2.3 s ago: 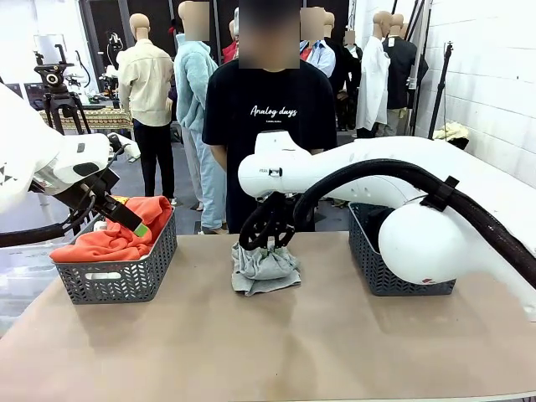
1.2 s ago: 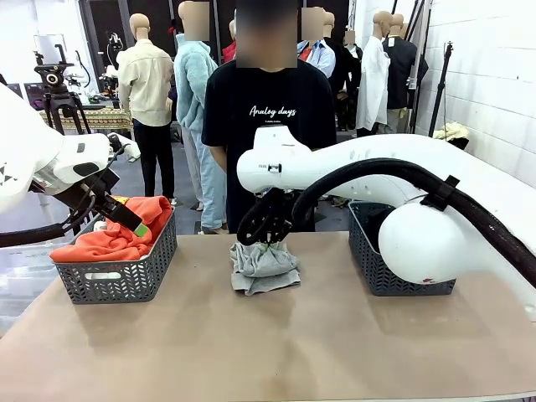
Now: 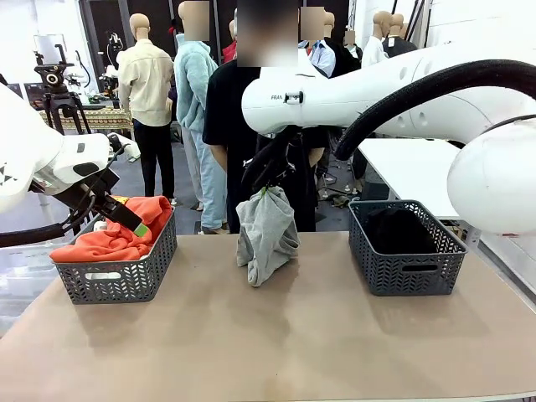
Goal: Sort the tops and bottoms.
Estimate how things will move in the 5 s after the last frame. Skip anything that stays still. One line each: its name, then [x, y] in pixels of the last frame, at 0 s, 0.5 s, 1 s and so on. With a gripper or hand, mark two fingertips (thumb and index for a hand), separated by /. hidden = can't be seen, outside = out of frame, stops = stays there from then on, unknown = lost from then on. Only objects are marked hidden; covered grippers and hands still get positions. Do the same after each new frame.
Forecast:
gray garment: [267, 234] [272, 213] [277, 192] [281, 175] stops
hand on the left: outside outside outside outside outside outside [209, 229]/[203, 234] [204, 231]/[197, 236] [187, 228]/[180, 231] [140, 188]/[131, 197] [116, 164]/[106, 180]
robot's right gripper: [266, 198]/[263, 198] [275, 154]/[272, 153] [282, 125]/[279, 125] [281, 130]/[278, 130] stops

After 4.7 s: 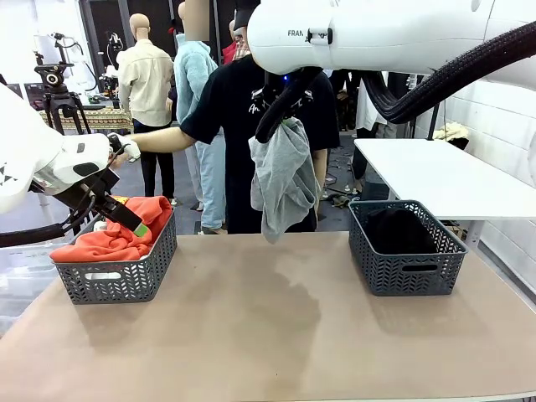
gray garment: [284, 176] [284, 176] [284, 176] [284, 176] [284, 176] [279, 172] [274, 167] [264, 164] [238, 161] [212, 158] [151, 157]
hand on the left: [115, 164]/[105, 176] [116, 163]/[107, 183] [117, 164]/[109, 184] [118, 164]/[110, 185] [118, 164]/[111, 186] [120, 162]/[114, 182] [123, 159]/[117, 178] [125, 157]/[120, 175] [124, 156]/[119, 173] [123, 155]/[119, 172] [121, 152]/[116, 169]
robot's left gripper: [140, 232]/[115, 217] [140, 232]/[115, 217] [140, 232]/[115, 217] [140, 232]/[115, 217] [119, 226]/[94, 209] [40, 196]/[9, 181] [24, 185]/outside stops
robot's right gripper: [281, 130]/[278, 130] [281, 130]/[278, 130] [281, 130]/[278, 130] [281, 130]/[278, 130] [281, 130]/[278, 130] [281, 130]/[278, 130] [281, 130]/[278, 130] [245, 105]/[242, 105] [208, 115]/[205, 115] [212, 109]/[209, 109] [150, 95]/[147, 95]

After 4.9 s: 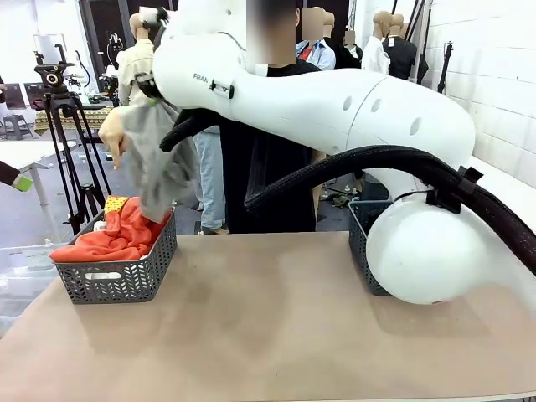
gray garment: [159, 157] [116, 154] [125, 189] [125, 197] [129, 209] [128, 217] stops
hand on the left: [121, 152]/[116, 169] outside [223, 208]/[218, 218] [225, 223]/[220, 230] [228, 231]/[221, 237] [227, 232]/[220, 238] [227, 233]/[220, 239] [225, 233]/[218, 239] stops
robot's right gripper: [162, 104]/[159, 104] [123, 105]/[120, 105] [136, 146]/[134, 146] [134, 149]/[132, 149] [138, 187]/[136, 188] [134, 214]/[132, 214] [130, 220]/[124, 222] [134, 194]/[114, 201] [135, 189]/[109, 198] [140, 194]/[112, 201] [141, 195]/[113, 202]

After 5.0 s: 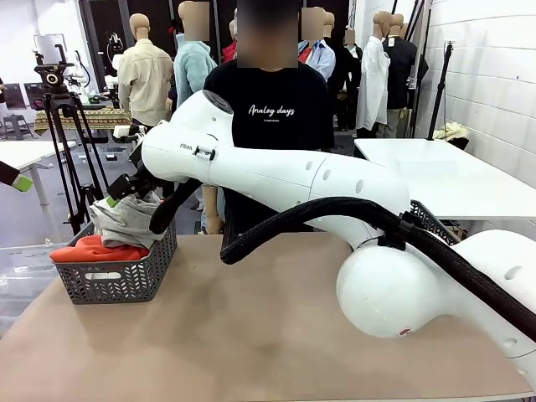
robot's right gripper: [141, 195]/[113, 202] [141, 195]/[113, 202] [141, 195]/[113, 202] [141, 195]/[113, 202] [141, 195]/[113, 202] [140, 190]/[111, 196] [154, 150]/[120, 153] [177, 128]/[139, 125] [181, 105]/[139, 98] [186, 110]/[145, 104] [235, 69]/[194, 57]

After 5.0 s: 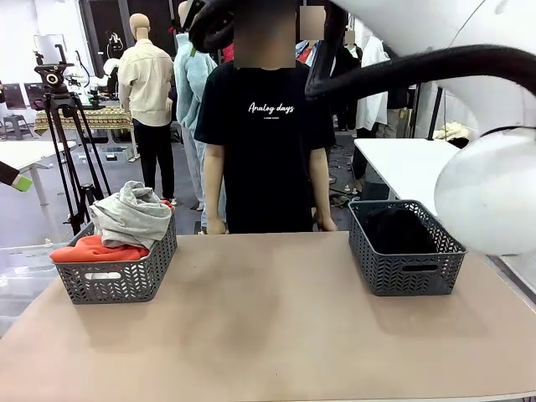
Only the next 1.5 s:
robot's right gripper: [235, 69]/[194, 57] [252, 60]/[210, 48] [256, 66]/[214, 54] [256, 65]/[213, 53]

